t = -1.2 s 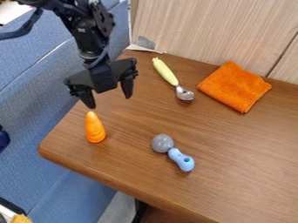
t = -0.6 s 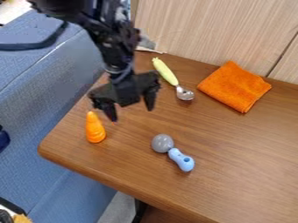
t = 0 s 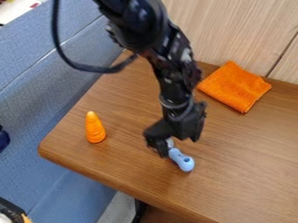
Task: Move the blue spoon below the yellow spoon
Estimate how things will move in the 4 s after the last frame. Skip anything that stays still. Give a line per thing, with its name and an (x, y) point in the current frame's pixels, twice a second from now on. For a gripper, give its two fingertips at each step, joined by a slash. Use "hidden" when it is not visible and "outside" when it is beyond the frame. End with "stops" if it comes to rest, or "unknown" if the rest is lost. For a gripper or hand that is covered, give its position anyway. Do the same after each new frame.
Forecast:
blue spoon with grey scoop: (171, 152) (172, 152) (167, 151) (157, 128) (149, 88) (145, 73) (142, 75) (142, 78) (141, 80)
black robot gripper: (163, 157)/(194, 141) (178, 173)/(202, 159) (176, 171)/(194, 163) (167, 148)/(183, 142) (159, 105)/(174, 99) (155, 88)/(168, 81) (152, 90)/(164, 84) (149, 94)/(165, 85) (147, 97)/(167, 85)

